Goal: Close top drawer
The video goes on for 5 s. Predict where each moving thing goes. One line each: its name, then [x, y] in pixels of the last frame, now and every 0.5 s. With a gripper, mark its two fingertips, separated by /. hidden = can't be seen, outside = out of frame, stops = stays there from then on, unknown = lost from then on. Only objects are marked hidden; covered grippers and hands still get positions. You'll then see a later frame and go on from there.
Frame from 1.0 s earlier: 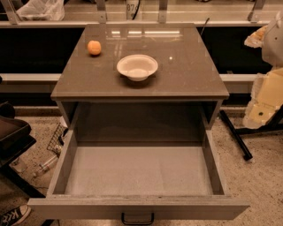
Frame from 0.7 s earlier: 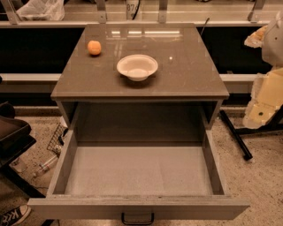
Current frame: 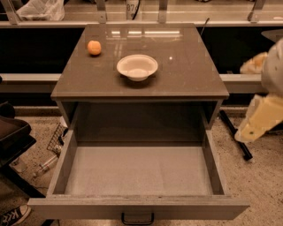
gray drawer with black handle: [139, 162] [139, 162] [139, 162] [139, 162] [139, 162] [139, 162] [139, 162] [139, 162] [138, 160] [139, 150] [139, 138]
robot gripper with yellow fingers: [241, 70]/[237, 139] [235, 131]/[230, 160] [236, 185]/[233, 192] [232, 201]/[230, 204] [228, 216]/[227, 217] [226, 224]/[225, 224] outside [197, 223]/[196, 224] [190, 216]/[191, 224] [184, 202]/[185, 210] [176, 186]/[176, 190]

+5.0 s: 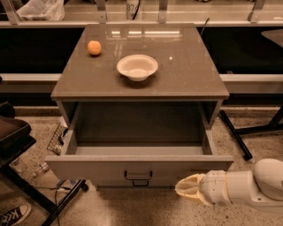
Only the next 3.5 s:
gray drawer with black handle: [139, 138] [139, 137] [138, 133] [139, 127] [139, 123] [139, 119] [139, 115] [139, 113]
robot gripper with yellow fingers: [176, 186]/[176, 190] [175, 182]/[175, 186] [172, 170]/[172, 174] [172, 166]/[171, 170] [170, 153]/[170, 156] [169, 146]/[169, 149] [168, 139]/[169, 142] [168, 134]/[168, 137]

